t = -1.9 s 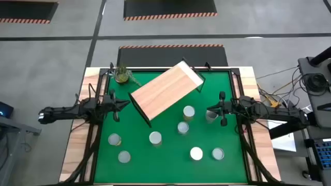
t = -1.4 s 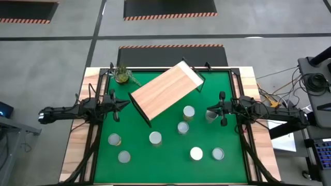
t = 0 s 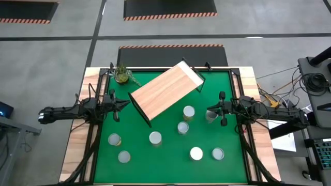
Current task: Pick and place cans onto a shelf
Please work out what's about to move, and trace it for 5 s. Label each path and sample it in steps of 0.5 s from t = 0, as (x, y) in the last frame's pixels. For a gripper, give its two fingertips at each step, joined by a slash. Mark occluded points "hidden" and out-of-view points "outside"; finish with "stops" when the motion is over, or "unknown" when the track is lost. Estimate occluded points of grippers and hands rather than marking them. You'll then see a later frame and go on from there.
robot's left gripper: (131, 102)/(131, 102) (131, 101)/(131, 101) (131, 102)/(131, 102) (131, 101)/(131, 101) (127, 97)/(127, 97) (119, 97)/(119, 97) (133, 106)/(133, 106) (151, 138)/(151, 138) (150, 146)/(150, 146) (154, 146)/(154, 146) (156, 147)/(156, 147)

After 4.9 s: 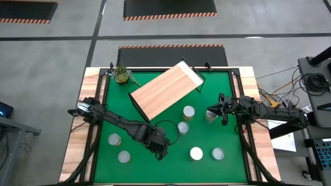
can with orange-red label: hidden hidden hidden hidden hidden hidden (174, 147) hidden hidden (152, 95) (152, 95)
robot's left gripper: (155, 147)/(155, 147) (157, 146)/(157, 146) (149, 138)/(156, 144) (149, 134)/(160, 142) (150, 133)/(161, 141) (151, 135)/(160, 141) (162, 142)/(169, 151) (153, 102)/(163, 109) (149, 86)/(159, 92) (146, 86)/(156, 94) (150, 82)/(160, 90)

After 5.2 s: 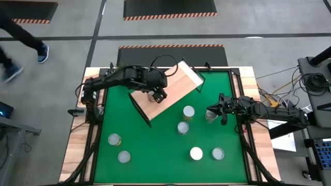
can with orange-red label: (153, 95) (152, 94) (151, 92) (149, 92) (143, 92) (140, 92) hidden (138, 89) (138, 89) hidden hidden
robot's left gripper: (152, 82)/(159, 90) (153, 89)/(154, 90) (151, 88)/(151, 88) (151, 87)/(151, 87) (139, 88)/(139, 88) (141, 89)/(141, 89) (146, 92)/(146, 92) (147, 103)/(147, 103) (147, 95)/(147, 95) (147, 89)/(147, 89) (146, 85)/(146, 85)

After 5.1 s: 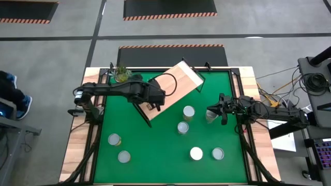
robot's left gripper: (147, 89)/(147, 89) (147, 88)/(147, 88) (148, 94)/(148, 94) (146, 90)/(146, 90) (159, 97)/(159, 97) (166, 129)/(166, 129) (153, 107)/(153, 107) (140, 100)/(140, 100) stops
robot's right gripper: (207, 109)/(207, 109) (207, 109)/(207, 109) (207, 109)/(207, 109) (207, 110)/(207, 109) (207, 110)/(207, 109) (207, 110)/(207, 110) (204, 101)/(204, 101) (202, 102)/(202, 102) (196, 109)/(196, 109) (189, 111)/(189, 111) (187, 114)/(189, 108)

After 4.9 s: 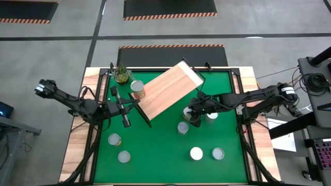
can with yellow-green label: (189, 113) (188, 114) (188, 114) (189, 113) (186, 110) (176, 107) (167, 104) (157, 101) stops
robot's left gripper: (140, 100)/(140, 100) (140, 100)/(140, 100) (140, 100)/(140, 100) (141, 100)/(141, 100) (141, 100)/(141, 100) (141, 100)/(141, 100) (141, 101)/(141, 101) (145, 99)/(145, 99) (154, 97)/(154, 97) (158, 96)/(158, 96) (158, 99)/(158, 99)
robot's right gripper: (187, 112)/(188, 108) (190, 118)/(193, 106) (187, 118)/(190, 107) (189, 115)/(191, 107) (185, 114)/(187, 104) (167, 109)/(166, 97) (159, 105)/(158, 94) (163, 102)/(161, 89) (170, 104)/(169, 100) (165, 105)/(165, 104) (163, 102)/(163, 102)

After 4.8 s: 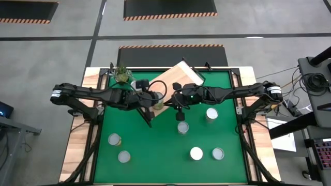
can with yellow-green label: (158, 101) (157, 104) (156, 104) (155, 104) (154, 103) (150, 100) (149, 101) (148, 102) stops
robot's left gripper: (158, 96)/(158, 96) (159, 100)/(159, 100) (158, 98)/(158, 98) (156, 98)/(156, 98) (156, 100)/(156, 100) (151, 97)/(151, 97) (148, 97)/(148, 97) (148, 99)/(148, 99) (148, 100)/(148, 100) (147, 99)/(147, 99) (146, 97)/(146, 97)
robot's right gripper: (164, 104)/(164, 104) (164, 96)/(164, 96) (166, 106)/(166, 106) (162, 102)/(162, 102) (166, 105)/(166, 105) (168, 107)/(168, 107) (169, 107)/(169, 107) (176, 109)/(176, 109) (187, 114)/(187, 114) (190, 115)/(190, 114) (190, 114)/(190, 114)

